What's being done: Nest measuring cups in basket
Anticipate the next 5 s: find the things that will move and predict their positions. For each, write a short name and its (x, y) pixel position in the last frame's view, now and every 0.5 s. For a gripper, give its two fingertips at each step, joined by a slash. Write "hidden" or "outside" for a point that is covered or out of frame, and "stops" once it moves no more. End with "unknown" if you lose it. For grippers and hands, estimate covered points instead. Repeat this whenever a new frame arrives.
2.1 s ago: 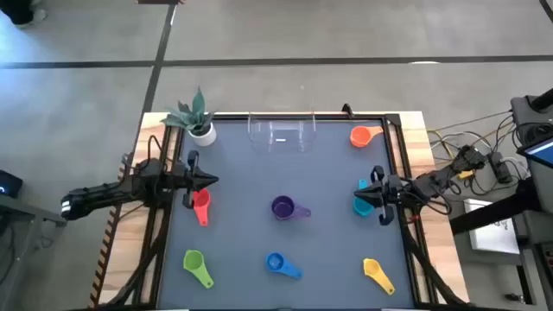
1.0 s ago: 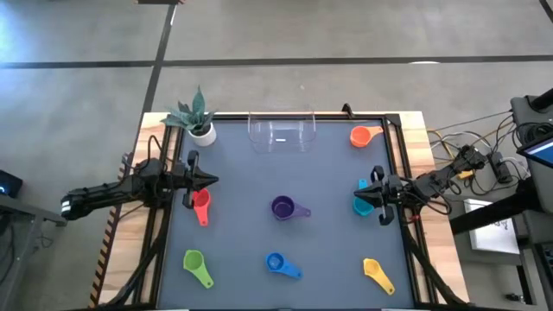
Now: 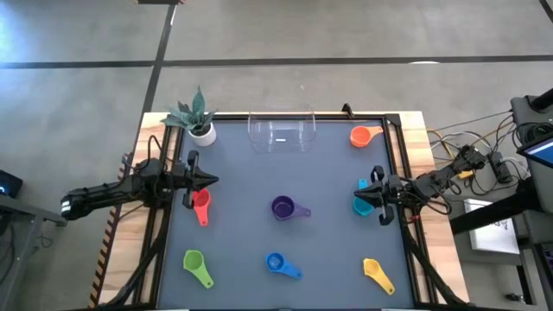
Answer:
robot's right gripper: (352, 197)/(352, 196) (352, 196)/(352, 196) (352, 196)/(352, 196) (352, 197)/(352, 196) (352, 196)/(352, 196) (352, 196)/(352, 196) (353, 195)/(353, 194) (357, 180)/(357, 179) (359, 166)/(359, 165) (360, 161)/(360, 161) (360, 155)/(366, 149)

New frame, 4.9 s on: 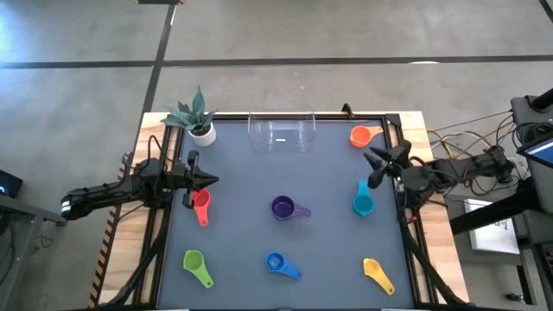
orange measuring cup: (365, 136) (365, 136) (365, 136) hidden hidden (365, 136) (346, 149) (327, 162) (309, 170) (296, 171) (292, 169)
robot's right gripper: (360, 156)/(366, 150) (356, 154)/(363, 149) (356, 147)/(362, 142) (351, 139)/(357, 135) (353, 141)/(358, 137) (354, 139)/(357, 137) (354, 139)/(354, 139) (330, 154)/(330, 154) (301, 173)/(301, 173) (288, 179)/(288, 179) (293, 173)/(295, 166)

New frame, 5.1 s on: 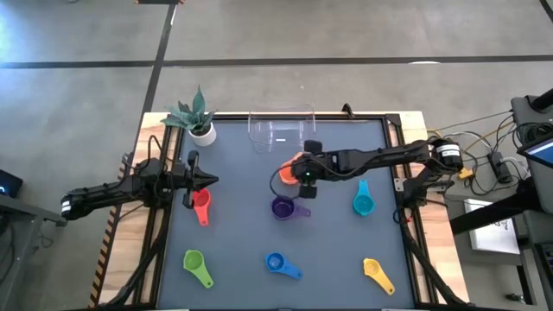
orange measuring cup: (292, 169) (292, 169) (292, 169) (292, 169) (291, 169) (288, 168) (302, 170) (306, 173) stops
robot's right gripper: (299, 171)/(299, 164) (305, 166)/(305, 160) (303, 166)/(303, 159) (301, 162)/(302, 156) (300, 160)/(300, 158) (301, 162)/(301, 162) (304, 166)/(304, 166) (313, 174)/(313, 172) (320, 182)/(324, 172) stops

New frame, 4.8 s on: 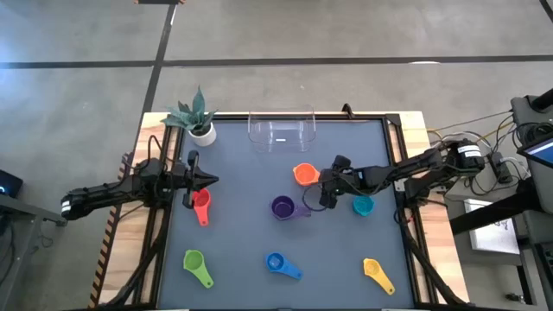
orange measuring cup: (308, 175) (305, 176) (302, 178) (304, 194) (311, 203) (311, 206) (311, 208) (311, 208) (311, 208) (308, 205) (299, 203)
robot's right gripper: (318, 185)/(322, 174) (319, 183)/(321, 176) (314, 183)/(316, 176) (308, 189)/(309, 185) (319, 189)/(321, 184) (325, 206)/(327, 196) (328, 211)/(328, 199) (327, 210)/(328, 199) (325, 206)/(326, 200) (325, 198)/(325, 198) (317, 194)/(317, 194)

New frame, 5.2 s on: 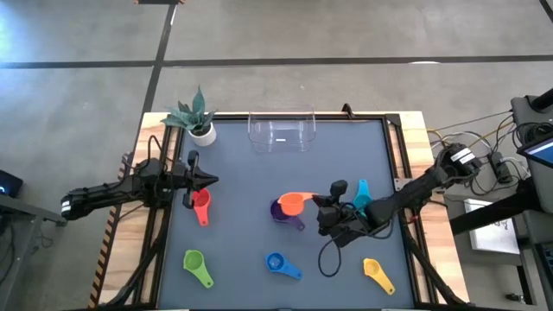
robot's right gripper: (312, 197)/(312, 197) (304, 198)/(304, 198) (302, 203)/(302, 200) (303, 213)/(304, 204) (309, 197)/(310, 188) (306, 192)/(307, 185) (304, 187)/(305, 179) (301, 194)/(302, 186) (302, 205)/(302, 196) (307, 197)/(308, 188) (307, 190)/(308, 182)

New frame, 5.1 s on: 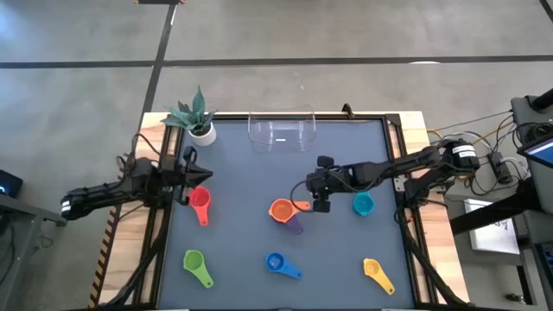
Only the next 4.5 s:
robot's left gripper: (212, 173)/(212, 173) (239, 210)/(239, 210) (277, 247)/(277, 247) (290, 244)/(290, 244) (293, 233)/(293, 233) (294, 234)/(294, 234) (295, 227)/(295, 227) (298, 218)/(298, 218) (287, 216)/(287, 216) (259, 211)/(259, 211)
robot's right gripper: (307, 188)/(308, 179) (308, 185)/(309, 177) (309, 187)/(310, 179) (306, 190)/(307, 182) (305, 191)/(306, 182) (302, 195)/(302, 187) (302, 203)/(302, 195) (302, 207)/(302, 199) (305, 202)/(306, 193) (313, 194)/(314, 186)

